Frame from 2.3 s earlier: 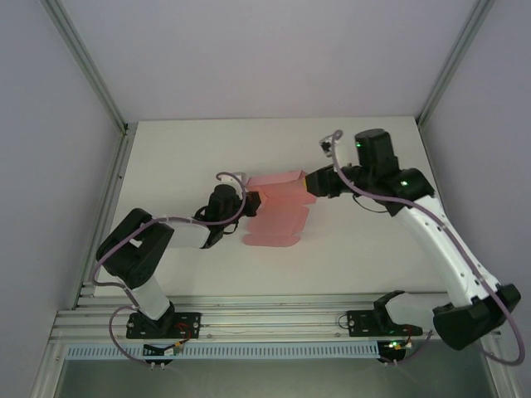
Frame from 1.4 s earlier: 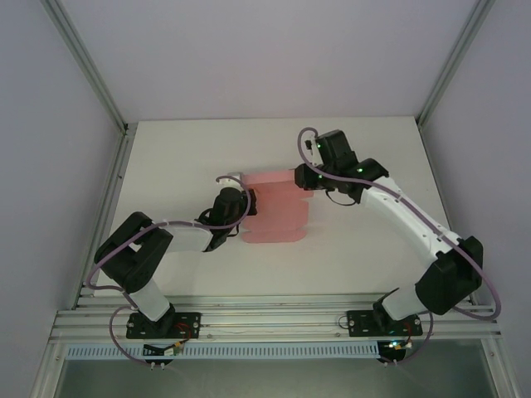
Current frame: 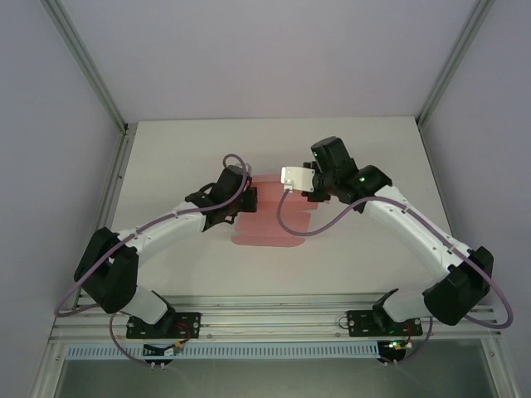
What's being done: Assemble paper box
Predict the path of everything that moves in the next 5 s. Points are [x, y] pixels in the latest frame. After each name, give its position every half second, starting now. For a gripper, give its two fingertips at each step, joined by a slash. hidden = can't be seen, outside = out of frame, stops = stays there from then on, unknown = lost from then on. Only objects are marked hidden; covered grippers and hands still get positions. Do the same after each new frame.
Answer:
pink paper box: [273, 209] [278, 198] [282, 182] [279, 179] [274, 176] [272, 173] [272, 172] [271, 171] [273, 176] [273, 188] [273, 199]
robot's left gripper: [254, 193]/[254, 193] [252, 193]/[253, 193] [254, 181]/[255, 181] [254, 177]/[254, 177] [250, 178]/[250, 177] [257, 164]/[257, 164] [259, 167]/[260, 167] [261, 166]/[261, 166] [256, 168]/[256, 168] [253, 172]/[254, 172] [260, 179]/[260, 179]
robot's right gripper: [306, 181]/[307, 169] [298, 166]/[298, 166] [282, 152]/[282, 152] [280, 160]/[287, 158] [344, 170]/[369, 169] [313, 169]/[324, 172] [305, 159]/[309, 160] [289, 159]/[294, 159] [292, 163]/[299, 164] [326, 175]/[344, 171] [327, 178]/[342, 170]

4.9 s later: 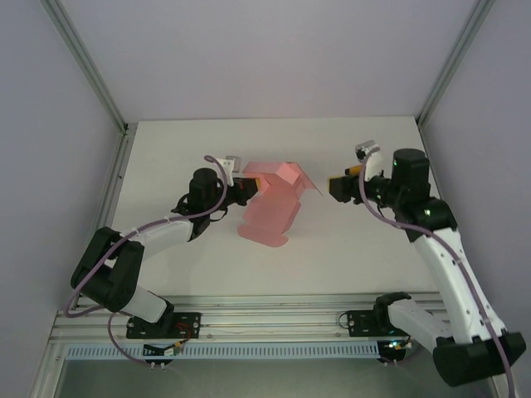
pink paper box: [273, 198] [272, 199] [272, 195] [270, 193] [274, 192] [279, 184] [279, 186] [278, 192] [275, 198] stops
robot's left gripper: [259, 178]/[259, 178] [261, 179]/[261, 179] [260, 176]/[260, 176] [256, 177]/[256, 177] [250, 178]/[251, 178] [247, 178]/[248, 178] [248, 175]/[249, 175] [247, 183]/[247, 183] [246, 179]/[247, 179] [253, 181]/[253, 181] [258, 178]/[259, 178]
robot's right gripper: [331, 177]/[348, 169] [317, 192]/[324, 181] [296, 184]/[304, 175] [288, 182]/[299, 174] [297, 167]/[302, 164] [298, 154]/[300, 153] [297, 144]/[300, 142] [293, 162]/[310, 155] [306, 172]/[334, 162] [343, 173]/[362, 177] [322, 187]/[328, 186]

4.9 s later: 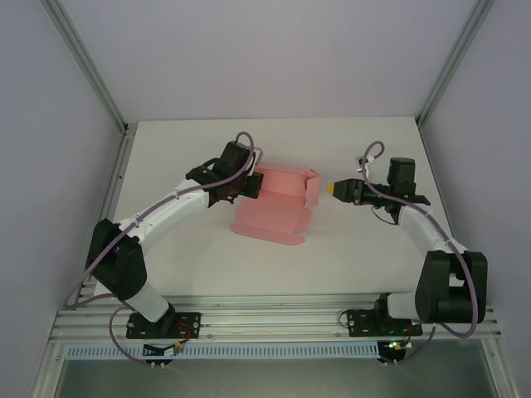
pink paper box: [276, 201] [275, 200] [272, 197] [280, 192] [281, 192] [281, 192] [282, 195] [277, 212] [264, 232] [262, 224] [266, 213]
robot's left gripper: [257, 179]/[258, 179] [258, 177]/[258, 177] [249, 178]/[250, 178] [252, 182]/[253, 182] [252, 181]/[252, 181] [252, 185]/[253, 185] [253, 182]/[253, 182] [267, 190]/[267, 190] [270, 213]/[270, 214] [275, 208]/[275, 208] [289, 199]/[285, 210]
robot's right gripper: [327, 187]/[334, 187] [303, 187]/[308, 183] [293, 178]/[300, 176] [301, 166]/[302, 165] [300, 157]/[301, 157] [297, 165]/[304, 163] [290, 174]/[316, 163] [333, 171]/[362, 172] [339, 186]/[368, 190] [344, 193]/[373, 199] [344, 188]/[372, 194]

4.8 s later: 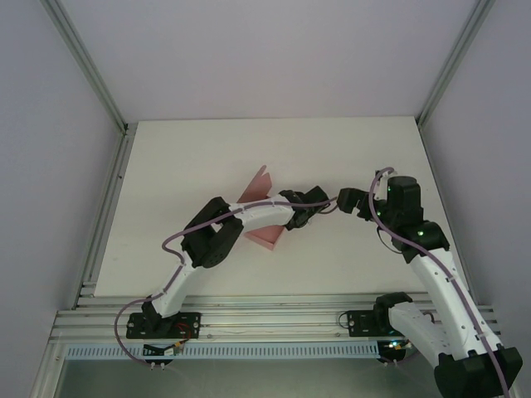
pink paper box: [265, 212] [269, 214] [270, 214] [270, 215] [271, 219] [272, 214] [273, 209] stops
robot's left gripper: [284, 200]/[282, 205] [292, 190]/[287, 208] [219, 111]/[252, 130] [181, 191]/[210, 184] [177, 185]/[206, 178] [206, 174]/[231, 180] [231, 182]/[244, 192] [242, 194]/[248, 200] [245, 190]/[250, 195] stops
robot's right gripper: [345, 192]/[373, 198] [346, 182]/[373, 188] [321, 192]/[343, 187] [283, 183]/[285, 160] [281, 190]/[281, 188] [294, 188]/[294, 185] [300, 191]/[304, 181] [302, 191]/[304, 187] [304, 194]/[304, 193] stops

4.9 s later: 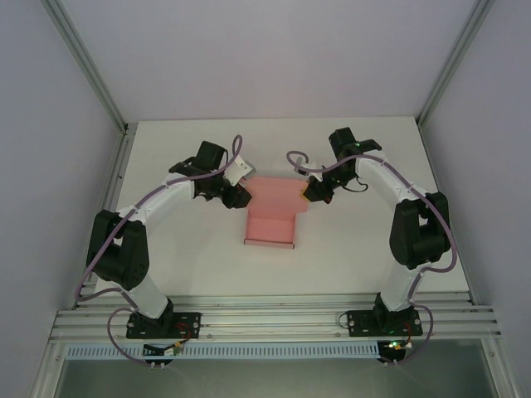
pink paper box: [273, 210] [275, 204] [275, 193] [270, 193] [265, 199] [263, 205] stops
robot's left gripper: [247, 191]/[251, 197] [250, 193]/[250, 193] [256, 181]/[256, 181] [252, 178]/[253, 178] [246, 187]/[246, 187] [244, 199]/[251, 200] [224, 204]/[242, 205] [205, 180]/[235, 171] [226, 204]/[247, 198] [234, 214]/[250, 209] [236, 213]/[252, 209]
robot's right gripper: [303, 196]/[303, 196] [304, 192]/[304, 192] [300, 172]/[301, 171] [292, 177]/[293, 177] [288, 188]/[288, 188] [289, 194]/[289, 194] [288, 195]/[288, 195] [287, 199]/[288, 199] [279, 216]/[294, 213] [276, 221]/[303, 213] [274, 205]/[298, 202]

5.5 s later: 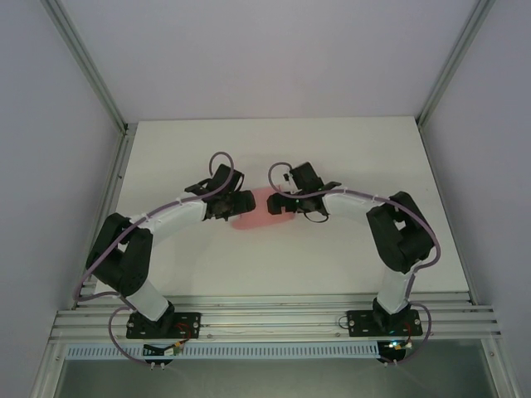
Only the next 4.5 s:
pink paper box: [261, 207] [262, 207] [262, 209] [261, 210] [260, 205] [260, 205] [270, 208] [275, 210] [277, 210] [279, 207]
robot's left gripper: [231, 204]/[250, 200] [232, 204]/[246, 199] [239, 206]/[243, 204] [238, 206]/[240, 205] [239, 204]/[241, 203] [226, 202]/[240, 198] [259, 186]/[277, 214] [251, 195]/[261, 224] [257, 203]/[260, 217] [260, 202]/[263, 213]
robot's right gripper: [273, 203]/[298, 200] [275, 194]/[299, 195] [276, 197]/[297, 200] [270, 201]/[288, 207] [264, 193]/[275, 202] [270, 199]/[276, 203] [275, 195]/[280, 205] [282, 198]/[287, 210] [284, 197]/[288, 209] [285, 184]/[294, 214]

